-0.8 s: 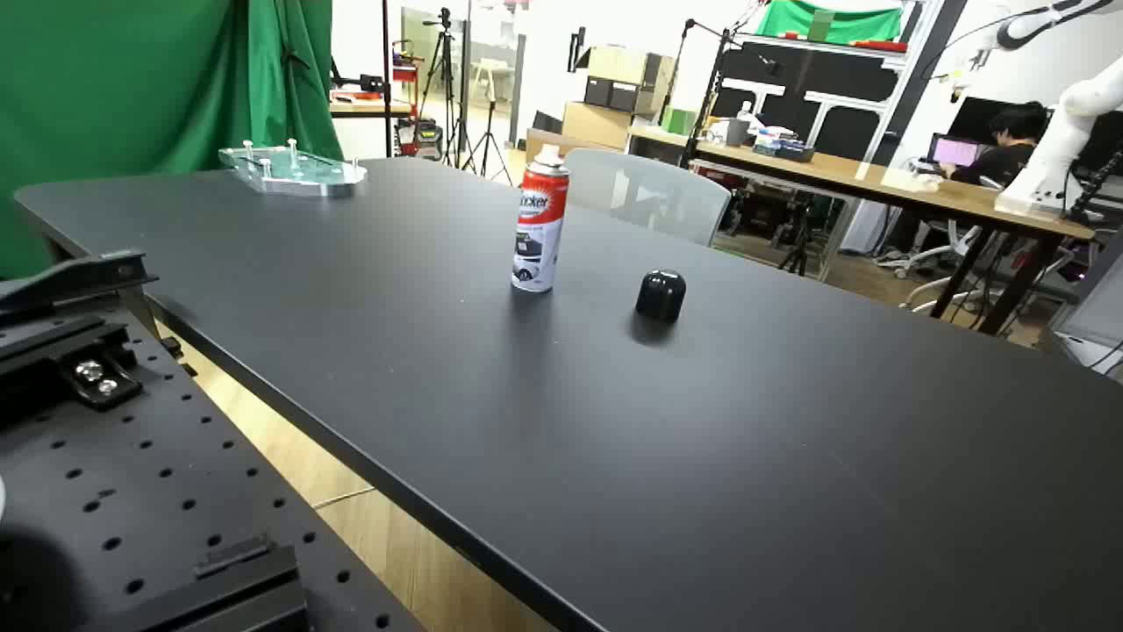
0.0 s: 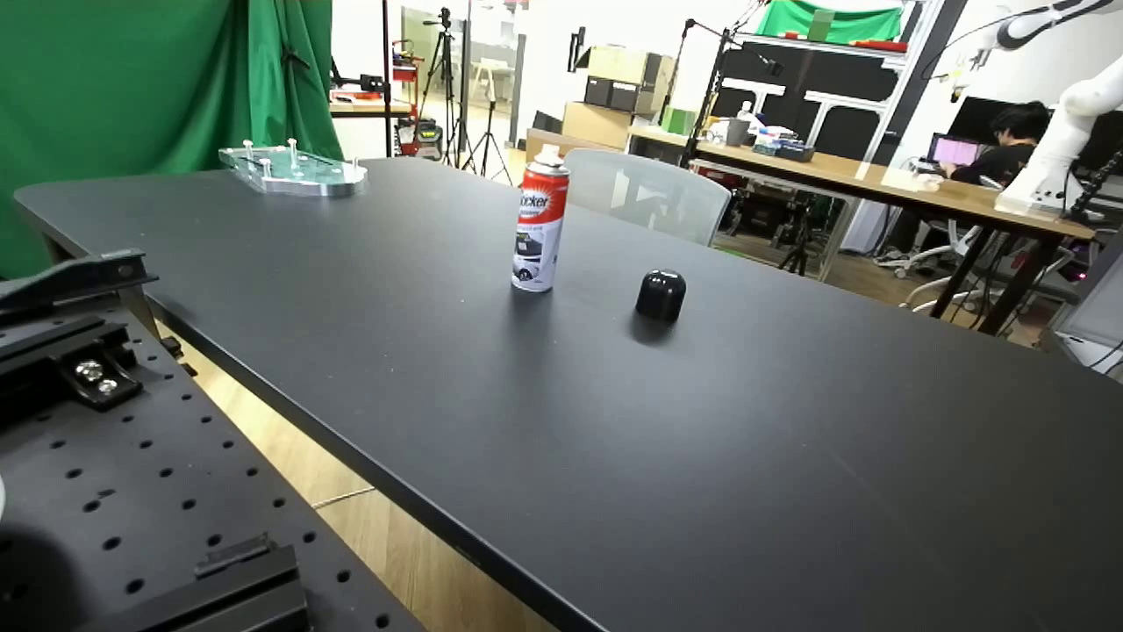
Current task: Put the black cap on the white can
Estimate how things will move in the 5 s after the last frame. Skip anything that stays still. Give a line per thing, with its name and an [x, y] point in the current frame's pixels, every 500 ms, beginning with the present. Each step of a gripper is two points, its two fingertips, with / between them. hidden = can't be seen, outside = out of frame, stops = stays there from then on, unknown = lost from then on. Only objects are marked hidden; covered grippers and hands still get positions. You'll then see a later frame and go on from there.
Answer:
gripper: outside outside [756, 15]/[649, 10] [751, 92]/[654, 83] [762, 125]/[671, 115] [749, 213]/[666, 195] [725, 252]/[650, 233] [719, 260]/[646, 241] [706, 284]/[636, 263] [702, 298]/[645, 281] [692, 294]/[652, 282]

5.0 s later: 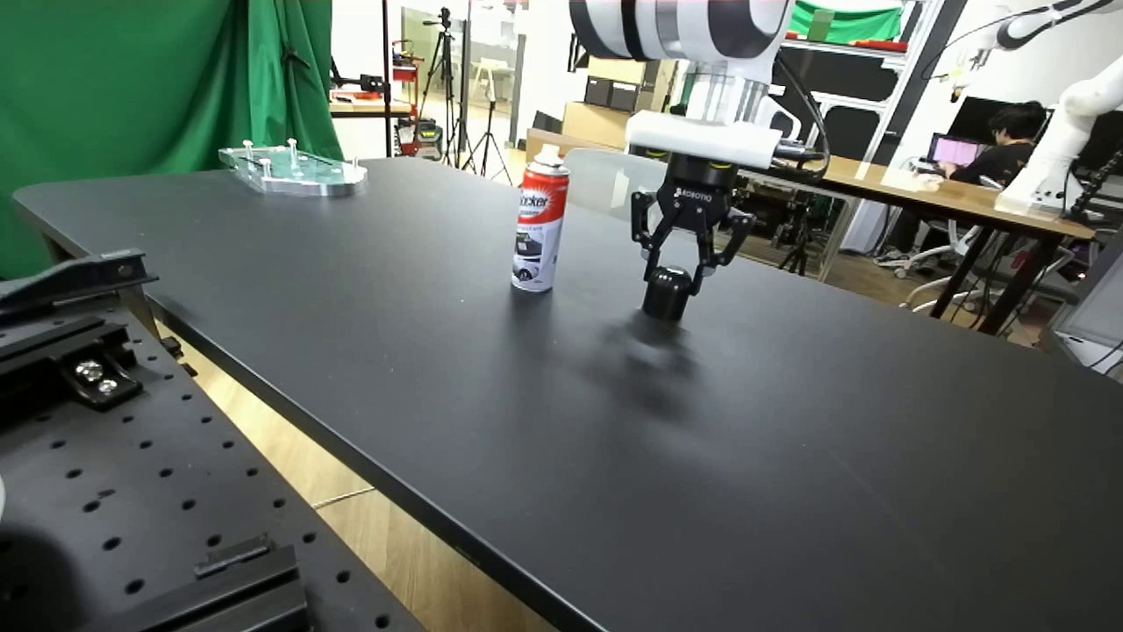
black cap: [667, 293] [659, 213] [651, 133] [630, 130] [610, 129] [592, 123] [576, 108] [566, 112] [565, 121] [562, 128] [555, 138]
gripper: [692, 294]/[652, 282] [704, 229]/[661, 225] [675, 131]/[628, 132] [654, 104]/[605, 104] [634, 134]/[588, 132] [615, 122]/[571, 121] [600, 103]/[554, 102] [591, 111]/[544, 109] [591, 119]/[544, 118] [588, 126]/[541, 123] [580, 142]/[534, 137]

